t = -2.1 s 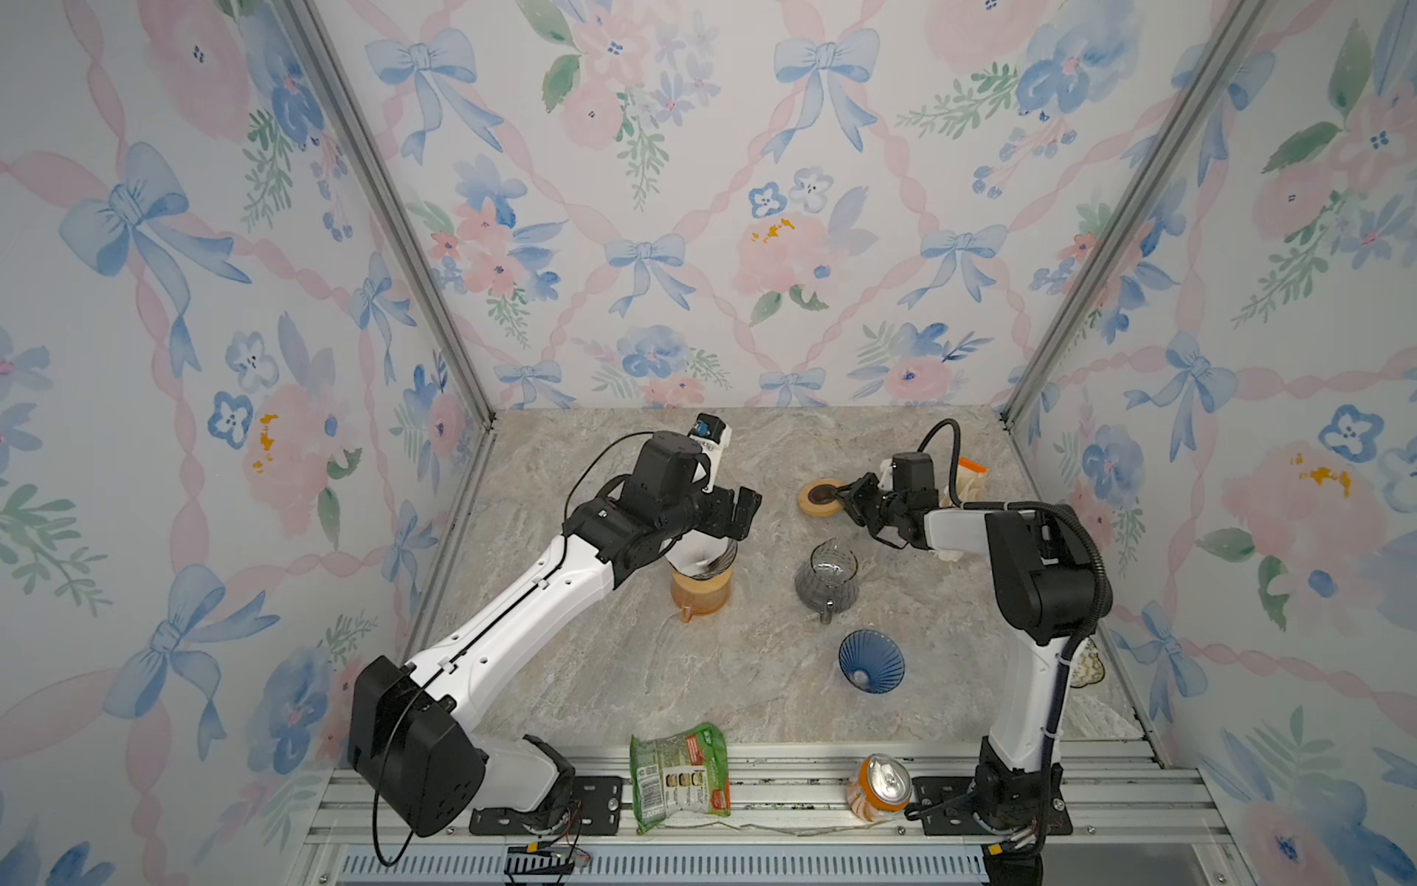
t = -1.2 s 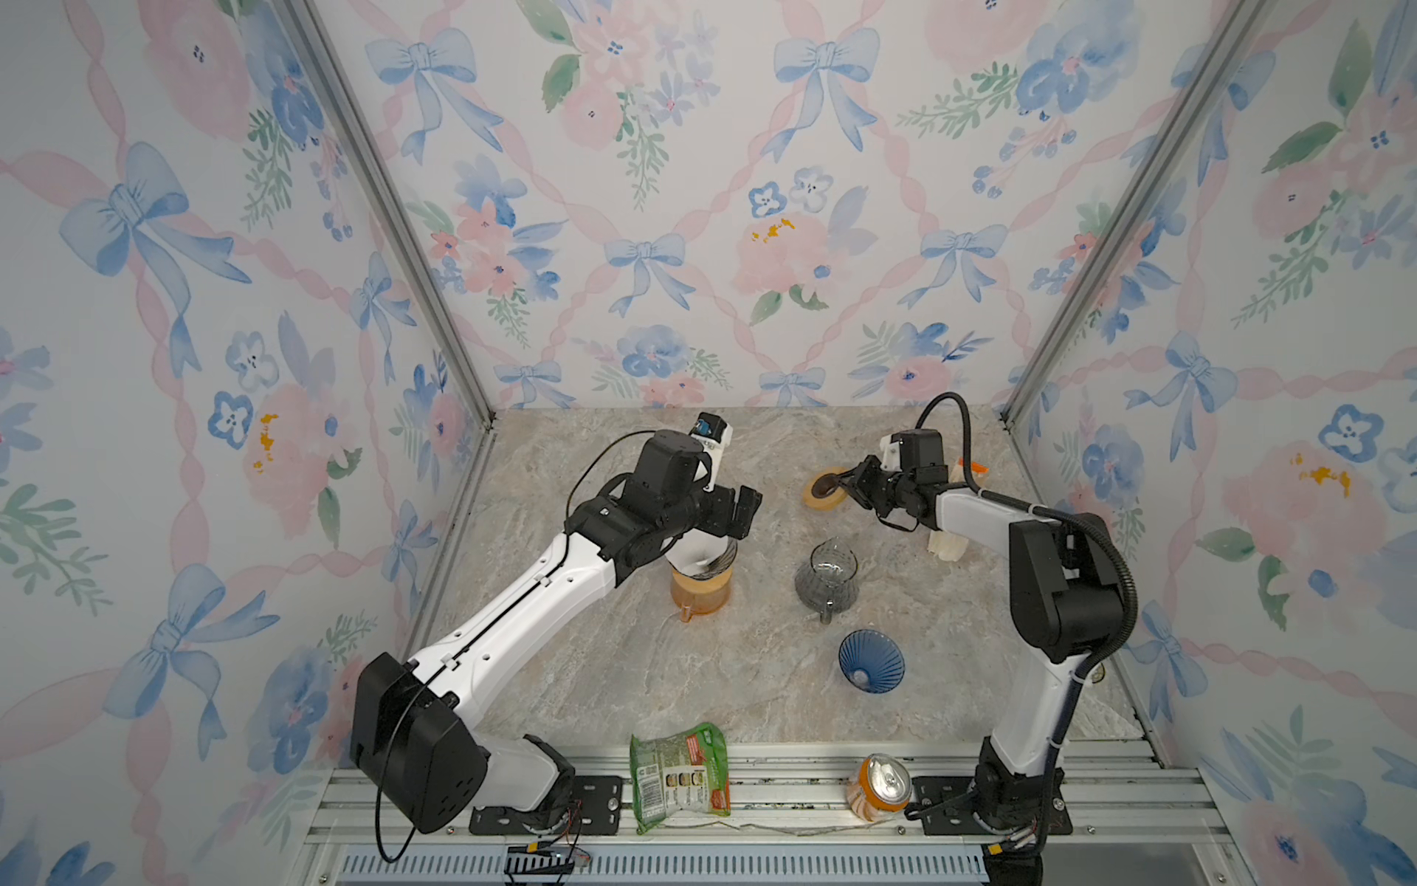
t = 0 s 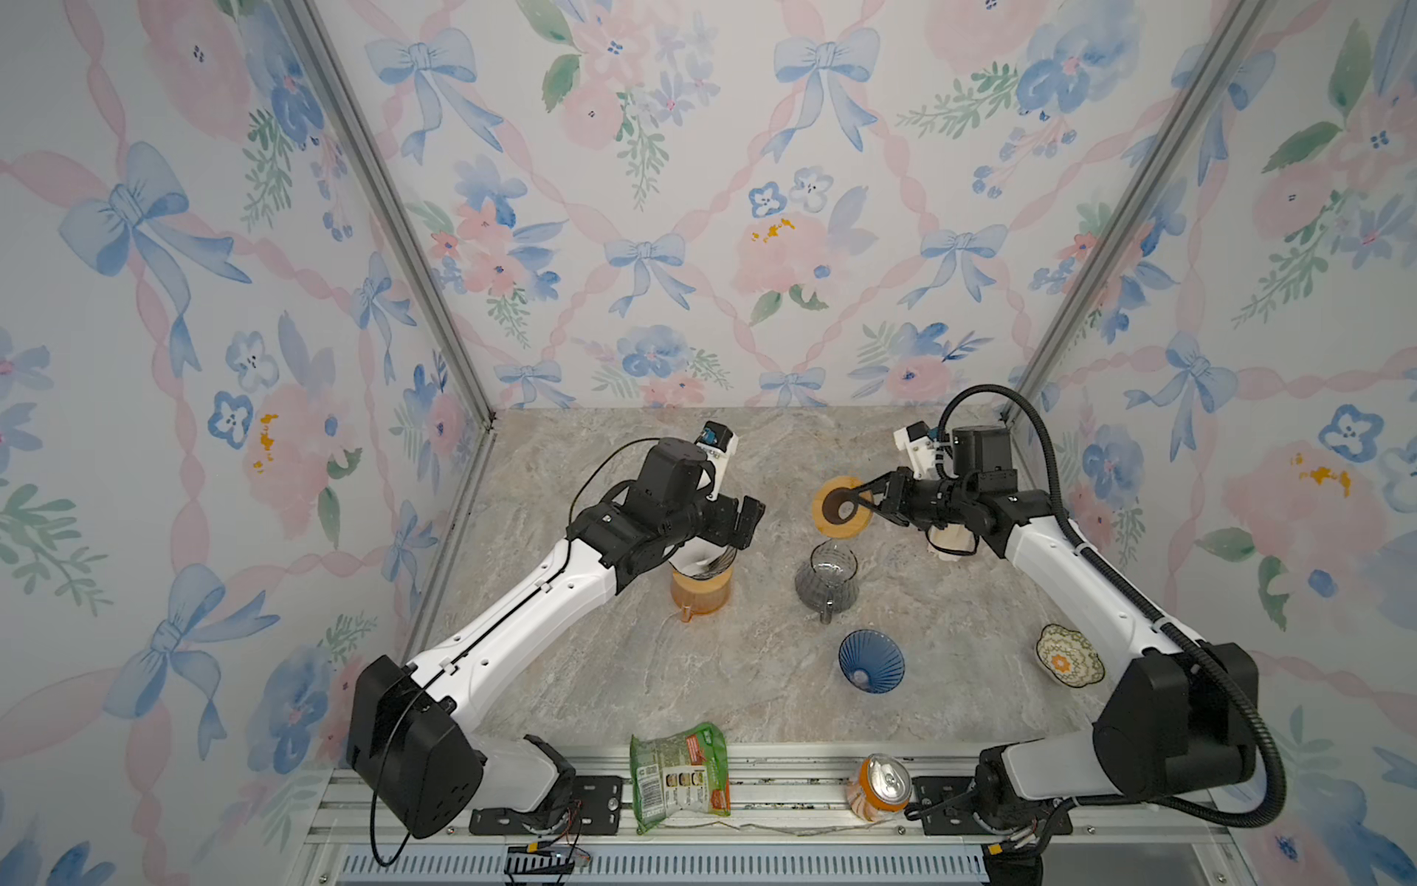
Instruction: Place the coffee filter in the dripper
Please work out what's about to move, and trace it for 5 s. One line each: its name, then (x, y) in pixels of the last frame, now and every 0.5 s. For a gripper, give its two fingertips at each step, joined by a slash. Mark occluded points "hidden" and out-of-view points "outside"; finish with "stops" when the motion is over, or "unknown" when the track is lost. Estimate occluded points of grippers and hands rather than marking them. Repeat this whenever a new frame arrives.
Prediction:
wooden dripper ring: (841, 507) (835, 554) (832, 558) (835, 559) stops
robot's left gripper: (710, 490)/(763, 510) (712, 506)/(766, 529) (713, 508)/(767, 531) (713, 509)/(767, 531) (713, 509)/(767, 531) (713, 510)/(767, 532) (715, 506)/(769, 529) (713, 504)/(767, 527) (716, 494)/(770, 518) (728, 490)/(783, 517) (725, 528)/(777, 554)
robot's right gripper: (851, 495)/(854, 497) (844, 542)/(847, 545) (844, 545)/(847, 548) (848, 547)/(851, 551) (853, 548)/(856, 552) (859, 550)/(865, 558) (866, 551)/(873, 560) (875, 549)/(887, 562) (892, 537)/(913, 551) (910, 557)/(943, 565) (901, 616)/(935, 620)

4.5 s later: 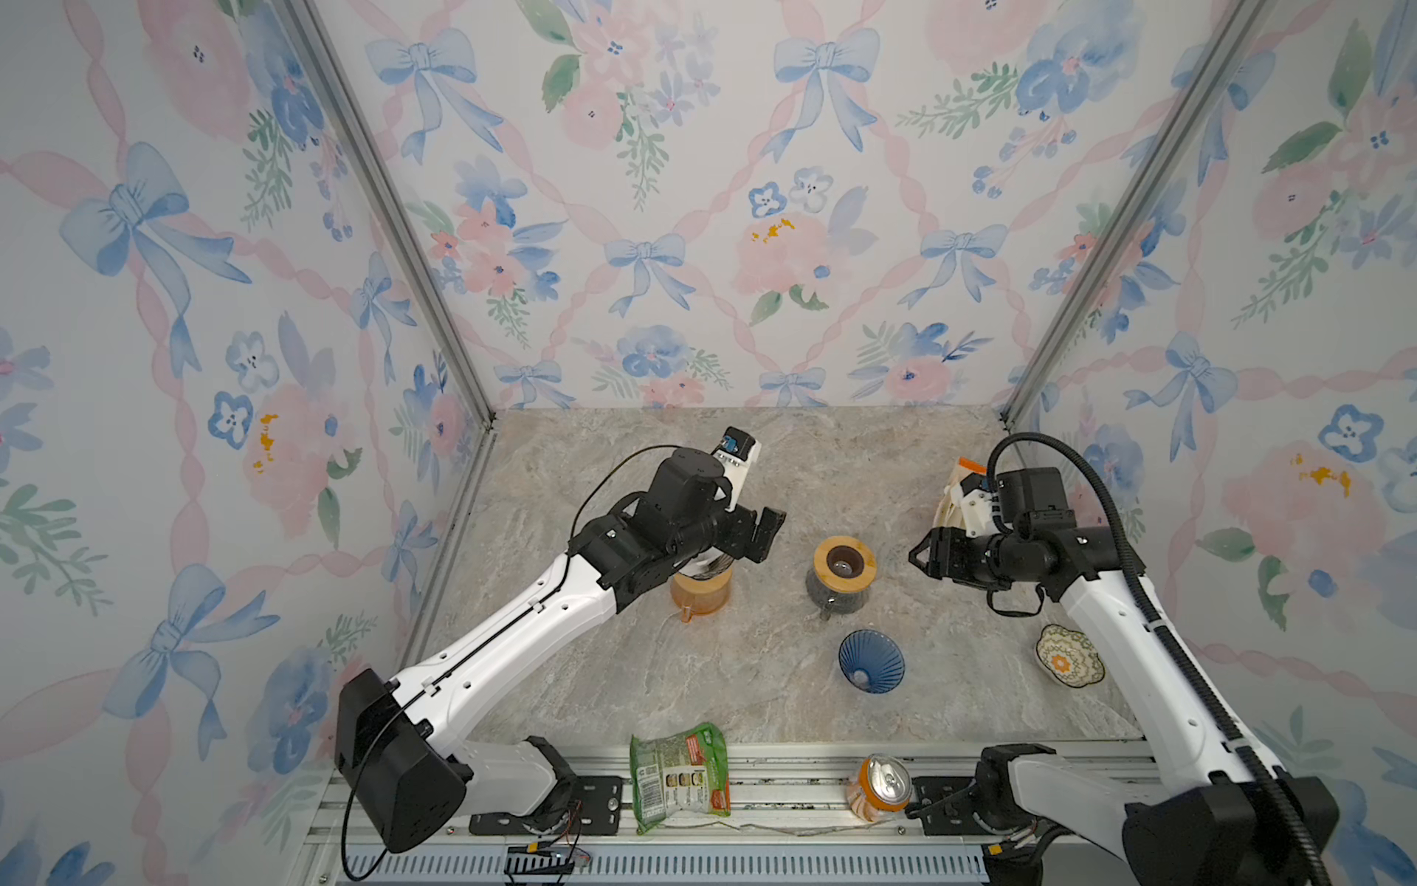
blue ribbed dripper: (870, 660) (870, 660) (870, 660) (870, 660) (866, 653) (866, 644) (869, 630) (867, 606) (863, 579) (860, 552) (849, 544)
robot's left gripper: (728, 490)/(783, 517) (725, 528)/(777, 554) (730, 545)/(779, 576) (735, 549)/(782, 583) (738, 543)/(786, 577) (740, 527)/(789, 560) (744, 521)/(795, 551) (744, 520)/(795, 549) (748, 503)/(799, 530) (757, 497)/(808, 522) (757, 494)/(806, 516)
robot's right gripper: (910, 557)/(943, 565) (901, 616)/(935, 620) (885, 643)/(917, 647) (882, 653)/(902, 657) (880, 652)/(888, 654) (884, 647)/(888, 648) (891, 631)/(893, 632) (887, 593)/(890, 593) (881, 561)/(883, 561) (880, 550)/(882, 550) (871, 549)/(873, 549)

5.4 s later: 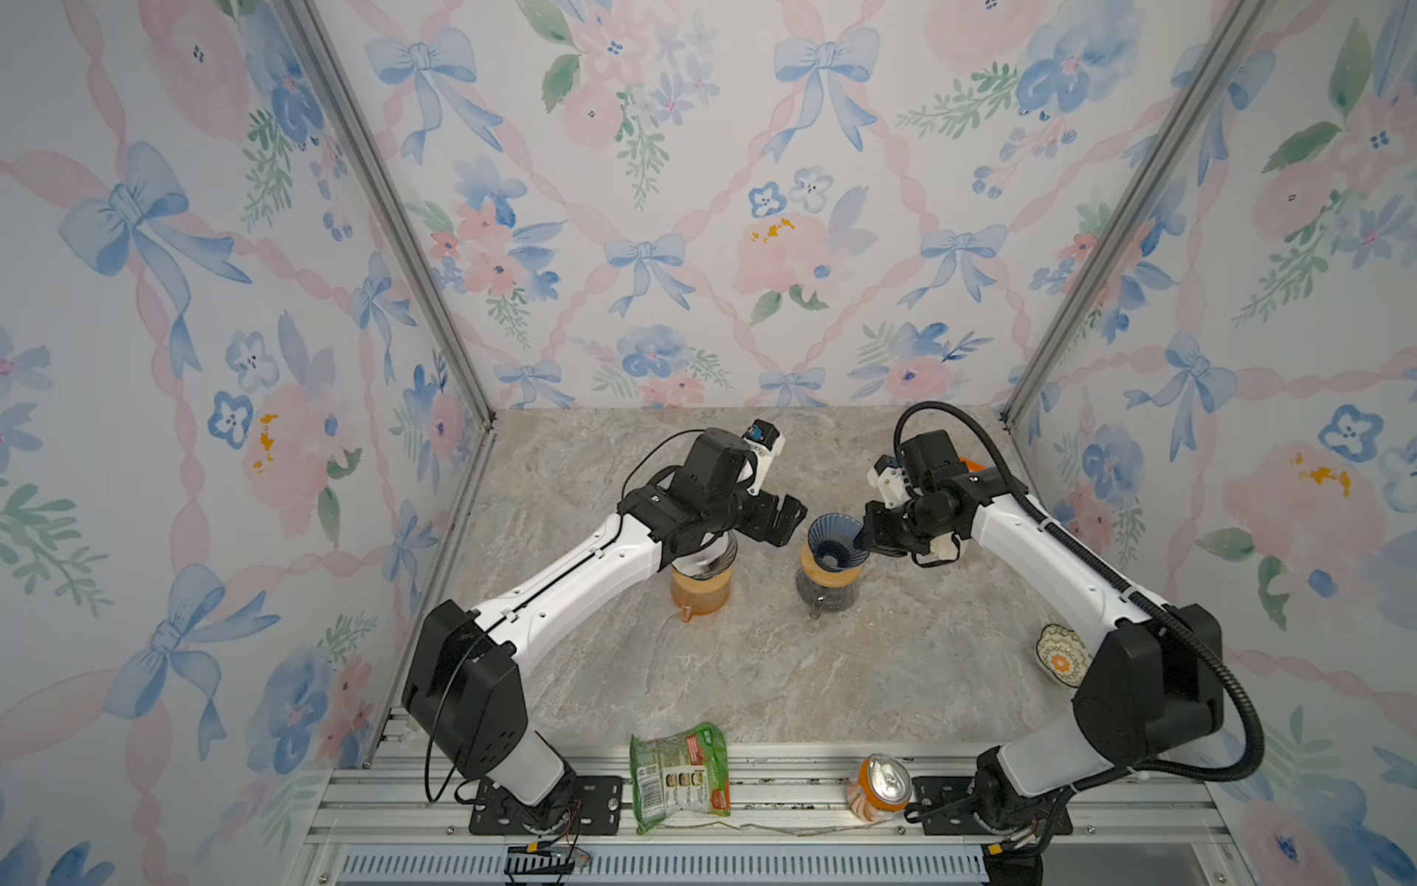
robot's left gripper: (755, 490)/(804, 513) (755, 484)/(802, 504) (769, 498)/(808, 515) (783, 510)/(813, 521) (787, 512)/(814, 522) (789, 509)/(816, 519) (789, 516)/(810, 523) (793, 519)/(807, 523) stops

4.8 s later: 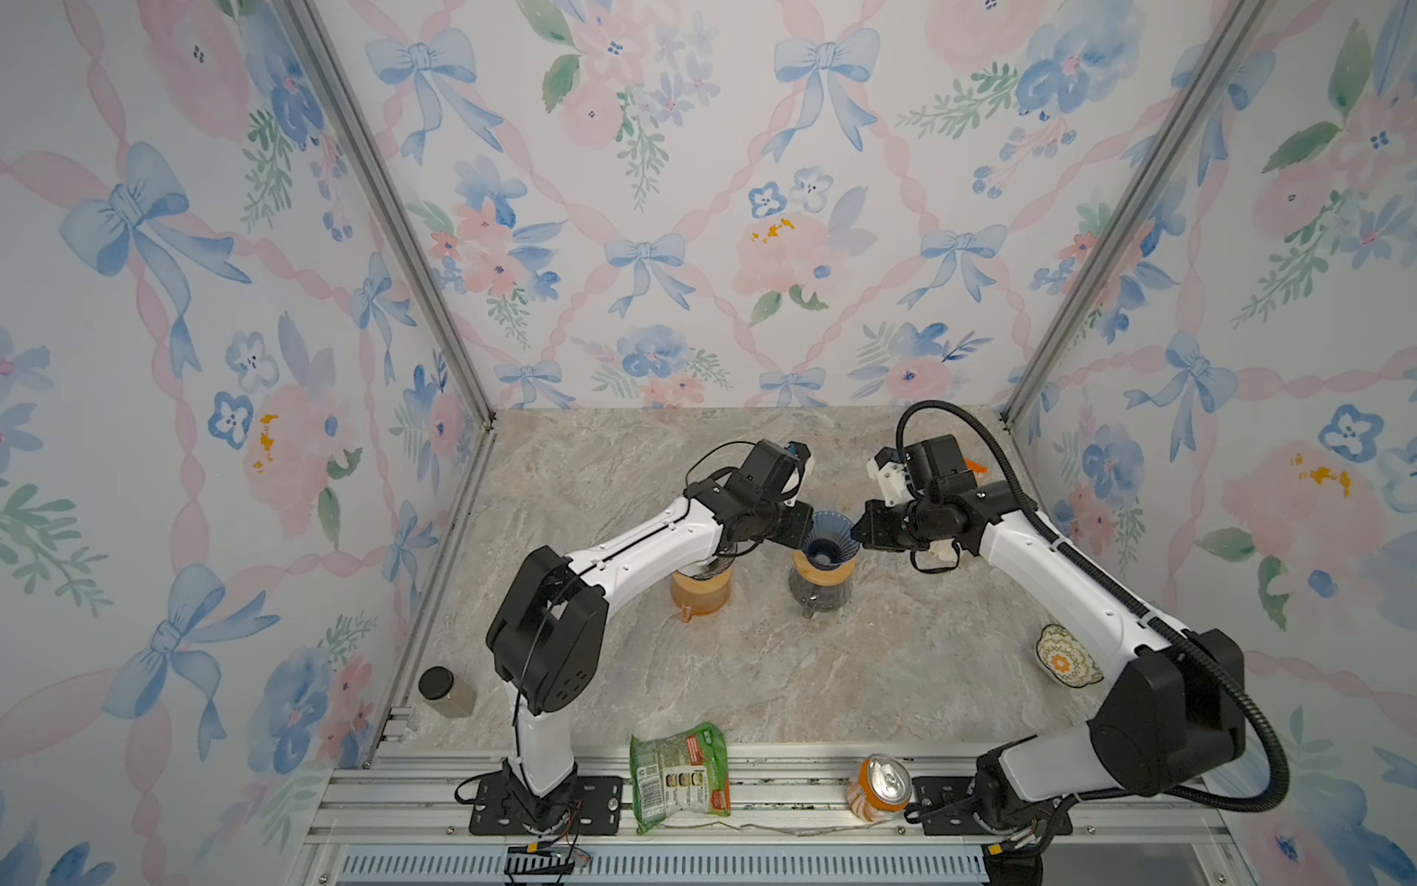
robot's left gripper: (800, 523)/(810, 526) (802, 525)/(812, 527) (804, 525)/(812, 527) (803, 526)/(812, 528) (795, 527)/(811, 531) (798, 508)/(824, 517) (792, 483)/(832, 498) (761, 503)/(809, 523) stops
robot's right gripper: (852, 535)/(854, 536) (852, 537)/(854, 538) (851, 538)/(853, 538) (851, 540)/(856, 541) (851, 522)/(862, 523) (889, 506)/(903, 508) (962, 524)/(974, 529) (961, 533)/(971, 537) (954, 545)/(963, 549) (949, 542)/(958, 546) (948, 532)/(957, 536)

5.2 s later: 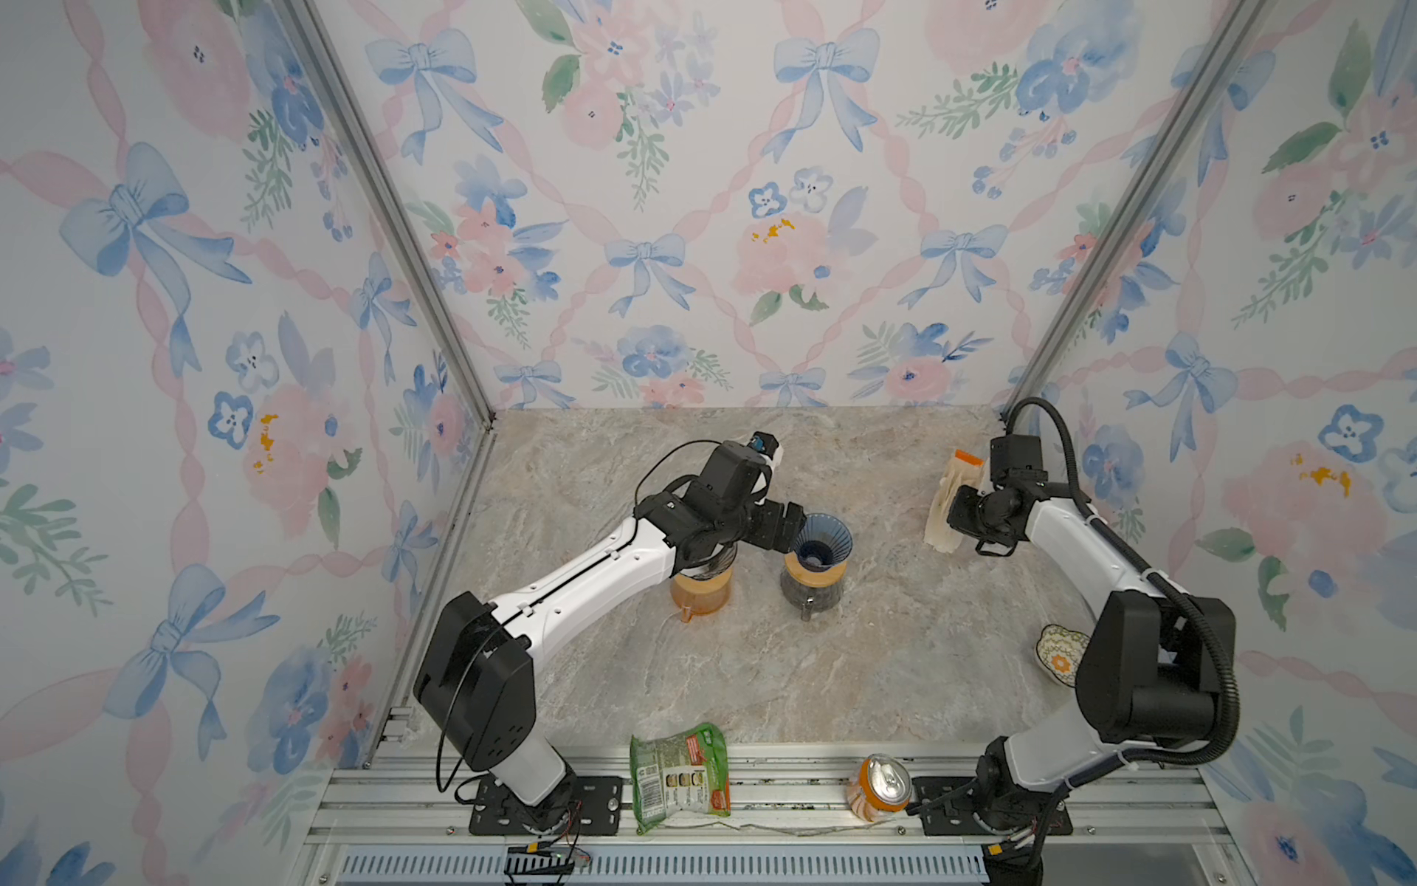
robot's right gripper: (957, 520)/(966, 524) (948, 515)/(958, 519) (933, 517)/(942, 520) (939, 502)/(948, 506) (945, 500)/(954, 503) (947, 503)/(948, 504) (955, 499)/(956, 500) (958, 511)/(960, 511) (949, 511)/(960, 514) (938, 500)/(952, 502) (929, 507)/(942, 509)

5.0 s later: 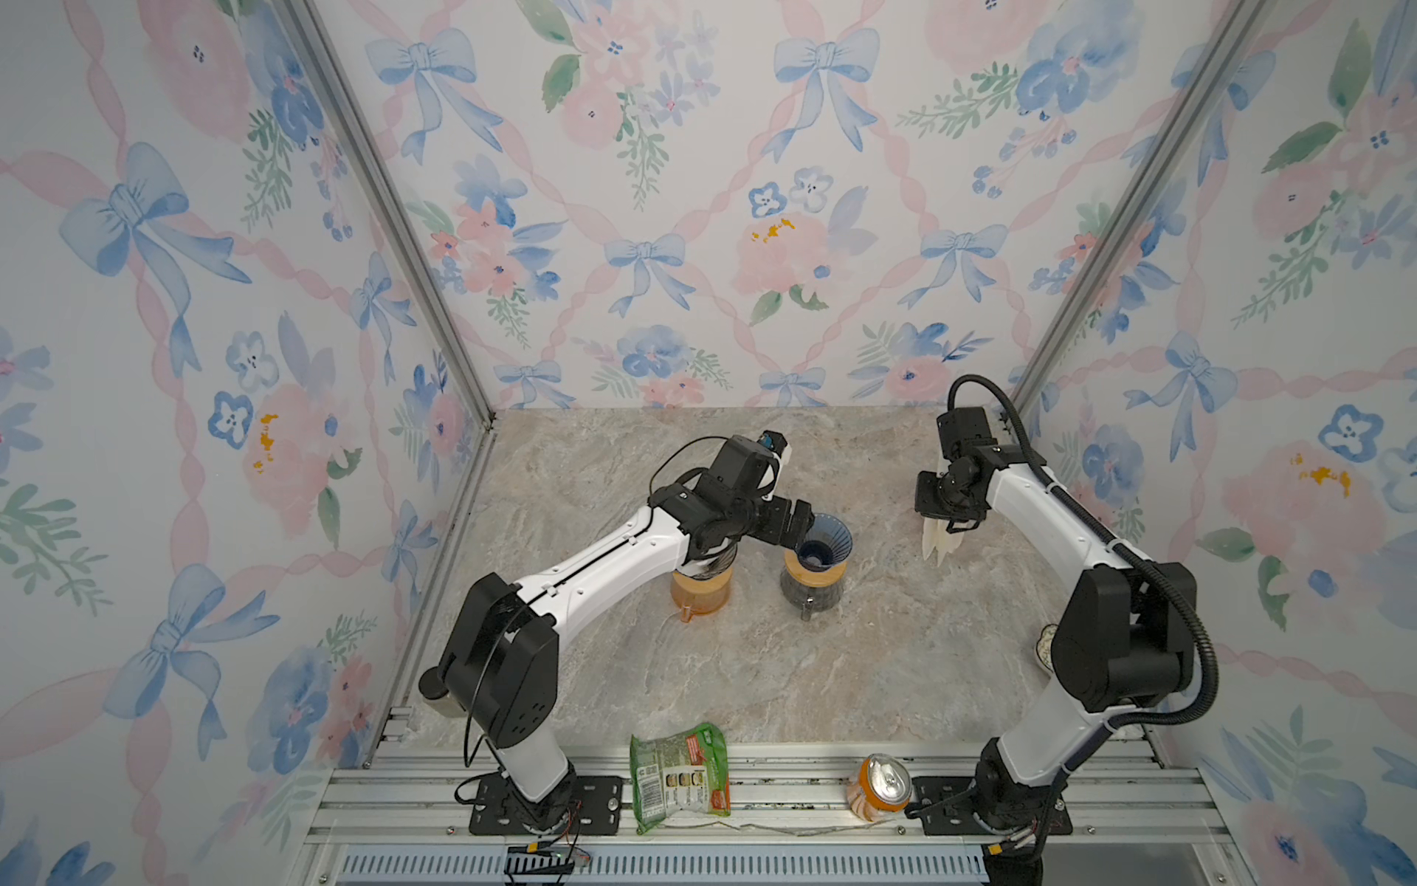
white paper coffee filter: (939, 516) (939, 518) (942, 517) (945, 516) (950, 514) (953, 509) (960, 493) (968, 468) (956, 484) (941, 523) (950, 527)
robot's right gripper: (929, 507)/(942, 509) (926, 514)/(938, 517) (933, 508)/(939, 509) (944, 506)/(945, 506) (951, 494)/(952, 494) (956, 483)/(957, 483) (971, 460)/(972, 461) (975, 443)/(976, 443) (948, 471)/(949, 471) (952, 520)/(953, 520) (958, 526)/(959, 525)

